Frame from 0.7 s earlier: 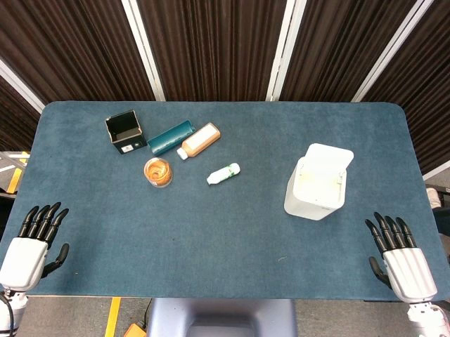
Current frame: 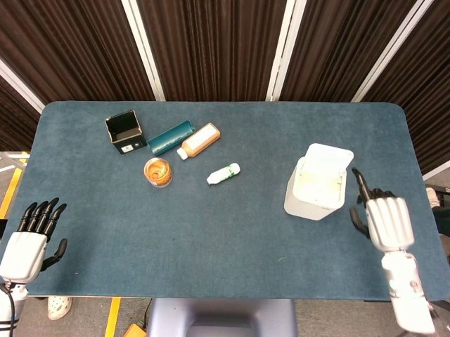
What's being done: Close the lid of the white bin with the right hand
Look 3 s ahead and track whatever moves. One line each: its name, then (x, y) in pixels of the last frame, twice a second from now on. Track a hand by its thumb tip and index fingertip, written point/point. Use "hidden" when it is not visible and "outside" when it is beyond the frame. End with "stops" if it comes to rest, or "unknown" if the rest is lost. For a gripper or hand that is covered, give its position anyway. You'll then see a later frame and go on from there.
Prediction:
left robot hand: (65, 239)/(65, 204) (66, 235)/(67, 201) (70, 234)/(72, 200) (73, 236)/(75, 201) (72, 240)/(75, 205) stops
right robot hand: (352, 209)/(354, 169) (333, 164)/(332, 132) (325, 164)/(323, 139) (333, 179)/(329, 155) (342, 205)/(337, 185) (341, 206)/(336, 186) (337, 212)/(329, 183)

